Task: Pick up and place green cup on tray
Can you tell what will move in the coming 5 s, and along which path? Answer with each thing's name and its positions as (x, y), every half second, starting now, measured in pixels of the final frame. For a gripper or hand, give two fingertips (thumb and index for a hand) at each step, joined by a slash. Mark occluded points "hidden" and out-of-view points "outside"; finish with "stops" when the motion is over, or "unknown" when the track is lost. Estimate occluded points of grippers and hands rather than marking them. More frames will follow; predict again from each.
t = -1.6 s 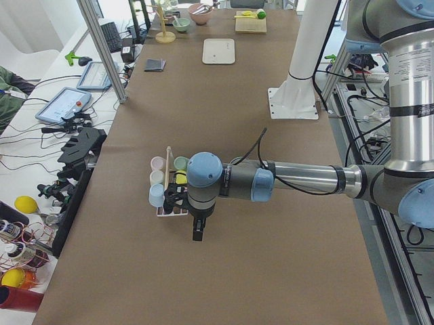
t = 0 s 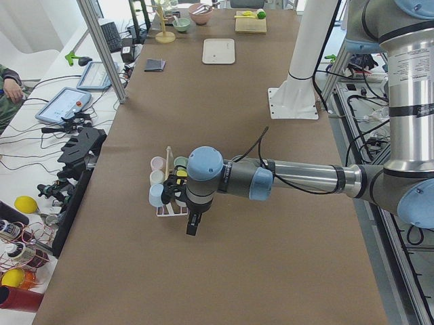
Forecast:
person's hand: (22, 95)/(18, 102) outside outside outside outside outside outside (33, 82)/(36, 88) (36, 82)/(40, 87) stops
robot's left gripper: (192, 230)/(199, 206) (187, 212)/(197, 191) (186, 190)/(200, 174) (188, 170)/(204, 160) (188, 156)/(206, 153) (186, 144)/(205, 149) (176, 139)/(194, 149) (175, 141)/(192, 152) (178, 146)/(195, 157) (180, 152)/(196, 163) (179, 156)/(195, 166)
robot's right gripper: (214, 8)/(214, 3) (213, 11)/(212, 6) (208, 15)/(208, 9) (206, 19)/(207, 12) (207, 22)/(208, 16) (207, 32)/(208, 26) (211, 37)/(211, 31) (217, 39)/(217, 35) (218, 42)/(218, 37) stops

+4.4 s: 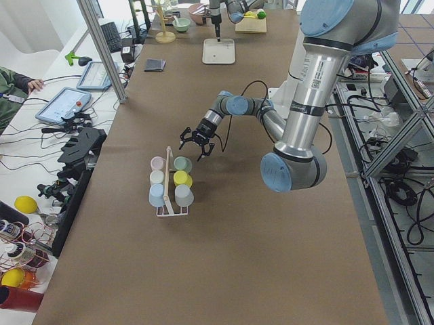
green cup: (183, 165) (183, 165) (183, 165) (183, 165) (183, 165) (183, 165) (182, 164) (180, 164) (180, 162) (180, 158) (180, 146)
cream tray: (219, 51) (219, 51) (219, 51) (215, 54) (211, 57) (209, 70) (212, 92) (214, 99) (214, 103) stops
robot's left gripper: (180, 151)/(196, 162) (179, 155)/(195, 166) (178, 157)/(194, 168) (177, 160)/(193, 170) (176, 160)/(191, 171) (175, 163)/(190, 173) (175, 166)/(187, 174) (175, 165)/(185, 172) (172, 165)/(183, 173) (173, 160)/(184, 168) (173, 147)/(184, 155)
robot's right gripper: (219, 42)/(219, 39) (220, 42)/(220, 39) (220, 42)/(220, 40) (220, 41)/(220, 41) (214, 42)/(214, 42) (206, 56)/(206, 56) (211, 76)/(211, 75) (214, 83)/(214, 83) (214, 85)/(214, 85) (214, 85)/(214, 85) (213, 84)/(214, 80)

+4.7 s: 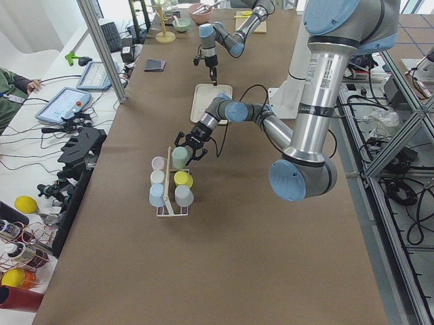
green cup: (180, 157) (180, 140) (180, 123) (179, 105) (187, 100) (197, 94) (207, 88) hidden hidden hidden (212, 100)
person's hand: (37, 81)/(41, 86) outside outside outside outside outside (12, 102)/(10, 110) (16, 105)/(13, 112) (20, 108)/(17, 115) stops
robot's left gripper: (174, 157)/(185, 165) (172, 140)/(183, 148) (173, 118)/(183, 126) (174, 103)/(183, 112) (182, 95)/(191, 103) (191, 87)/(201, 92) (204, 78)/(214, 81) (209, 75)/(219, 74) (208, 79)/(218, 77) (205, 85)/(215, 83) (206, 88)/(215, 85)
robot's right gripper: (214, 85)/(214, 85) (210, 78)/(211, 74) (201, 45)/(203, 40) (214, 21)/(215, 15) (222, 13)/(221, 7) (219, 9)/(218, 3) stops

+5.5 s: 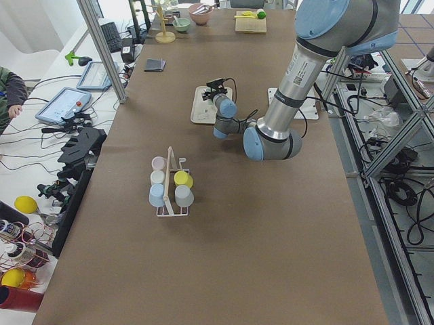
robot's left gripper: (205, 90)/(215, 87) (205, 92)/(214, 89) (203, 93)/(217, 89) (203, 90)/(217, 85) (199, 80)/(213, 76) (188, 75)/(203, 73) (176, 86)/(190, 86) (155, 93)/(171, 97) (140, 115)/(159, 113) (139, 166)/(156, 152) (151, 216)/(166, 196)

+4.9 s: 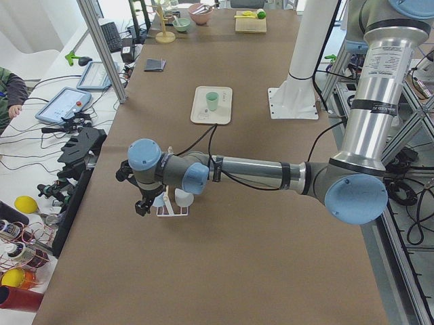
person's hand: (22, 108)/(18, 115) (20, 108)/(16, 115) (19, 108)/(14, 116) (20, 110)/(15, 116) (19, 109)/(15, 116) (19, 109)/(15, 116) (19, 108)/(14, 116) (19, 108)/(14, 116) (21, 102)/(18, 109) (25, 93)/(25, 99) (29, 83)/(31, 89)
robot's left gripper: (148, 210)/(163, 190) (175, 245)/(185, 222) (189, 244)/(196, 219) (189, 243)/(196, 218) (190, 245)/(197, 220) (193, 250)/(199, 224) stops

